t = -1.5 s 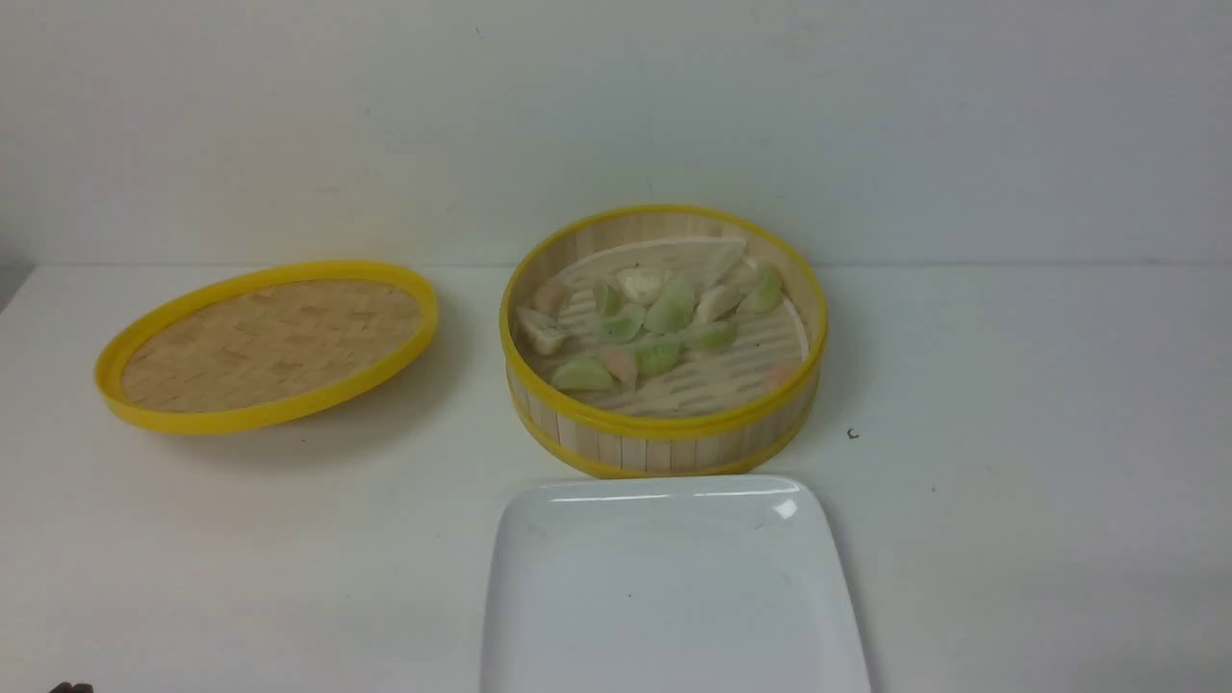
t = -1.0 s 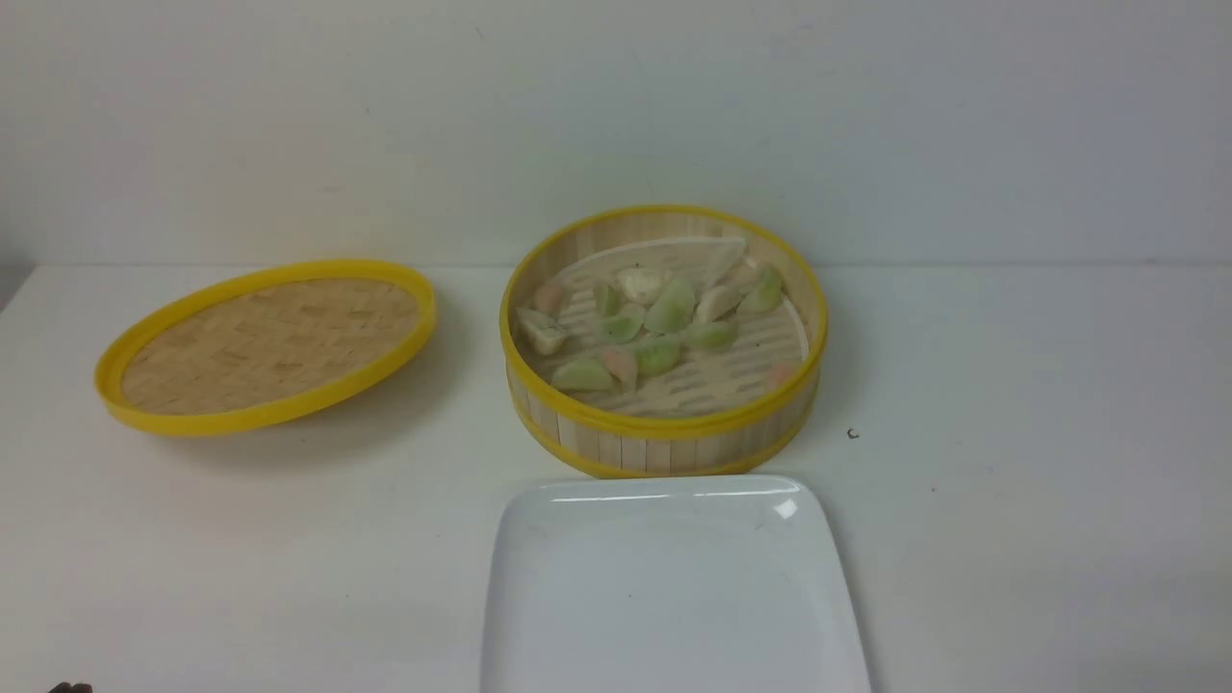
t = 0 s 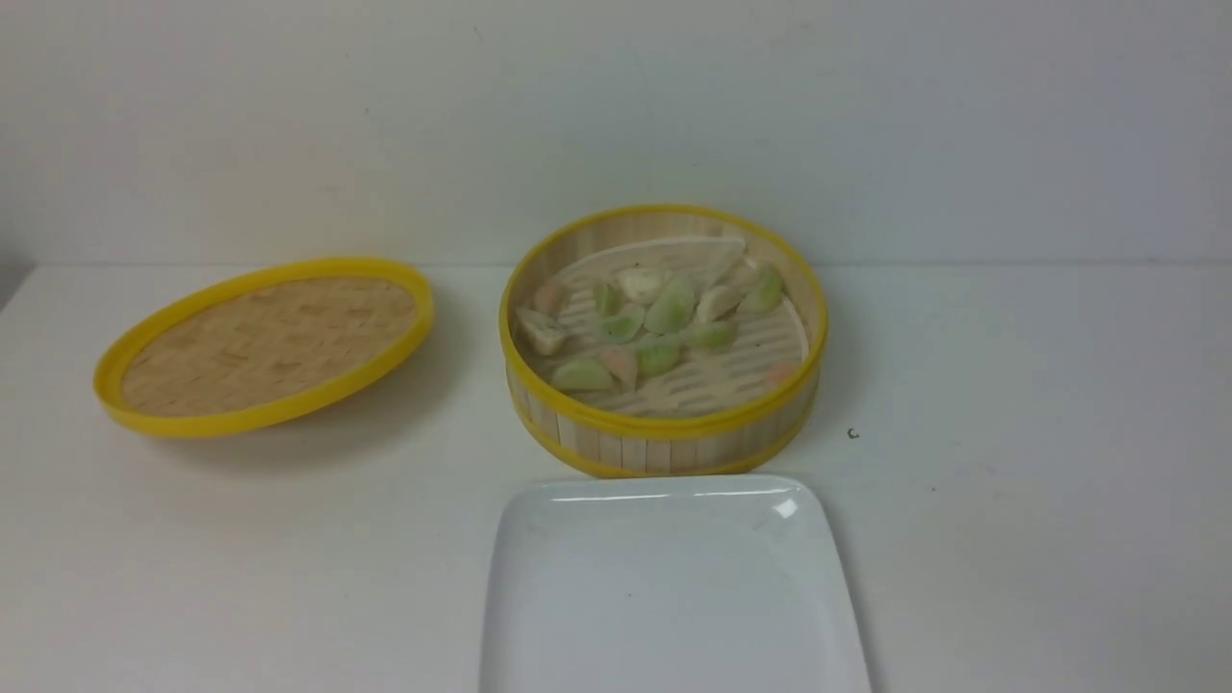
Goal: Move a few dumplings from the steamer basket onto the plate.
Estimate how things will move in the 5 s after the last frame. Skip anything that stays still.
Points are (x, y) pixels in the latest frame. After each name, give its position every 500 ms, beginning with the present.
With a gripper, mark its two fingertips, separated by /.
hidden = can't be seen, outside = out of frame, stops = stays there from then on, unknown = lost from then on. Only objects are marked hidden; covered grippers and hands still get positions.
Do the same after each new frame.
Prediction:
robot's left gripper: outside (284, 455)/(284, 455) (517, 327)/(519, 329) (573, 337)/(605, 365) (585, 363)/(614, 393) (572, 343)/(600, 368) (598, 464)/(598, 464) (626, 595)/(658, 620) (608, 298)/(641, 321) (580, 387)/(623, 416) (595, 406)/(616, 418)

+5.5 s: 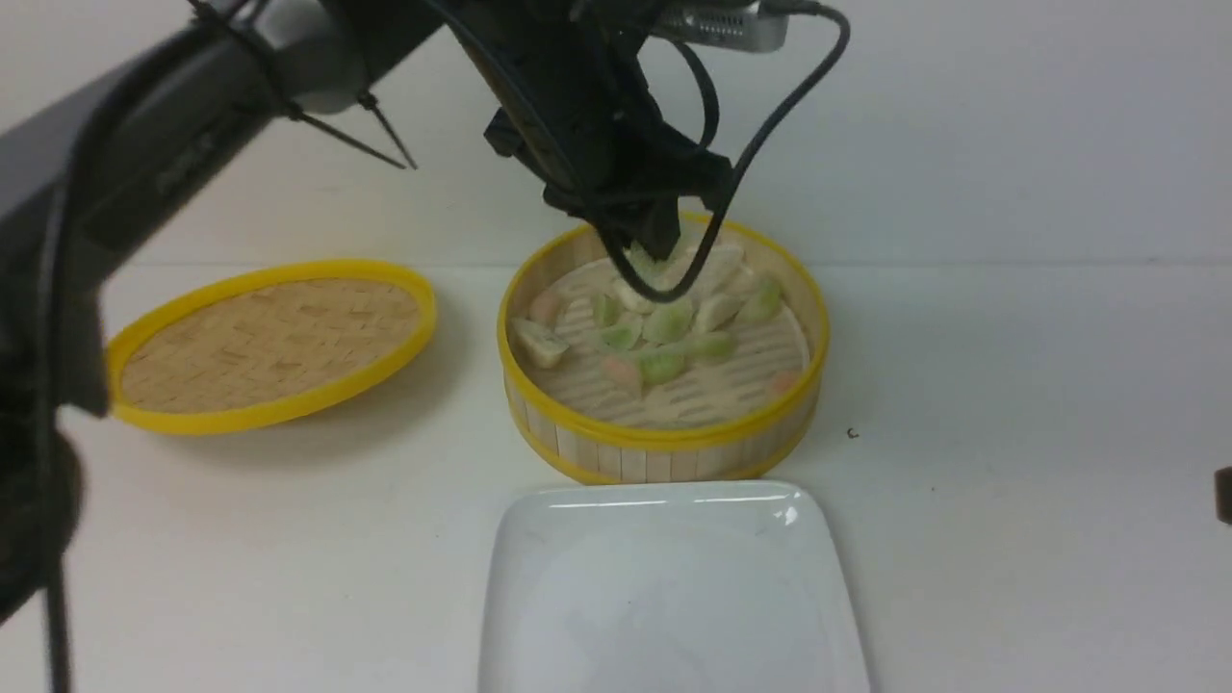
pale green dumpling: (653, 258) (587, 523) (575, 621) stops
pale green dumpling: (710, 346) (710, 346) (710, 346) (710, 346) (710, 346) hidden (780, 250) (685, 577) (678, 604) stops
robot's left gripper: (639, 244)/(660, 250) (588, 575)/(617, 591) (546, 397)/(564, 407) (367, 417)/(367, 417) (271, 392)/(271, 392) (245, 383)/(245, 383) (233, 377)/(233, 377) (233, 377)/(233, 377) (232, 376)/(232, 376) (249, 363)/(249, 363) (162, 377)/(162, 377)
robot's right gripper: outside outside (1020, 314)/(1021, 314) (766, 306)/(793, 292) (686, 342)/(725, 318) (701, 356)/(719, 344) (743, 244)/(768, 234) (652, 556)/(683, 535) (711, 411)/(738, 396) outside outside

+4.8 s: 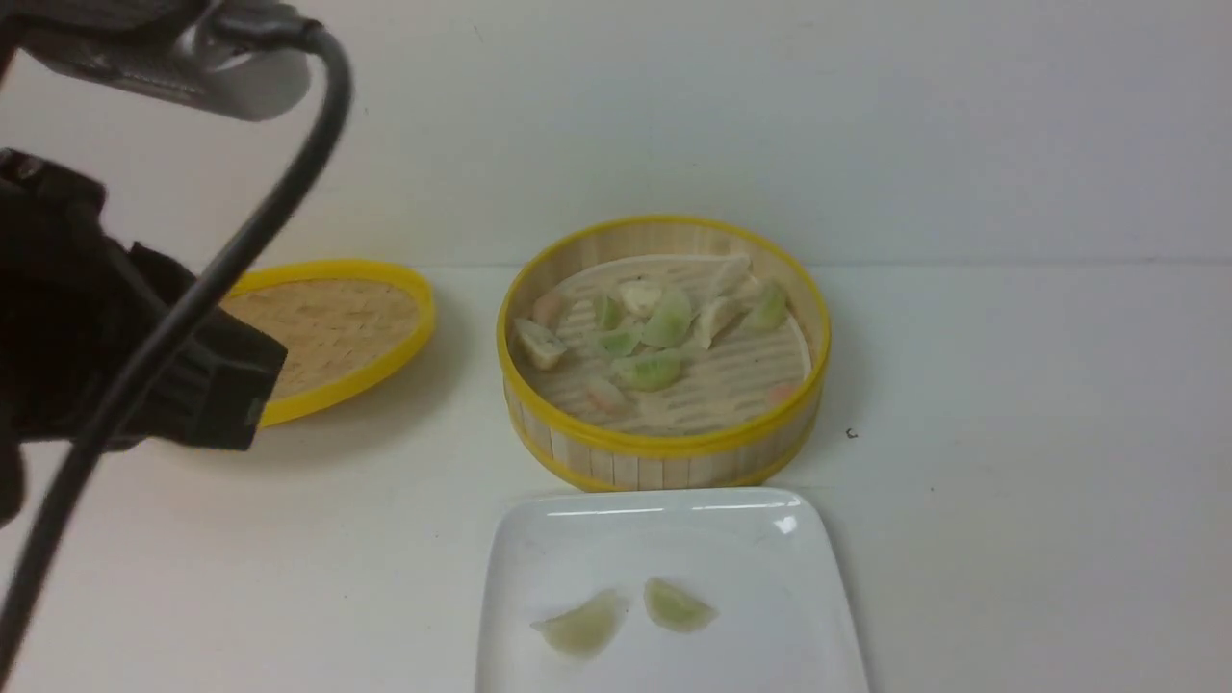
robot's left gripper: (259, 364)/(259, 364) outside outside (69, 676)/(69, 676) outside stops

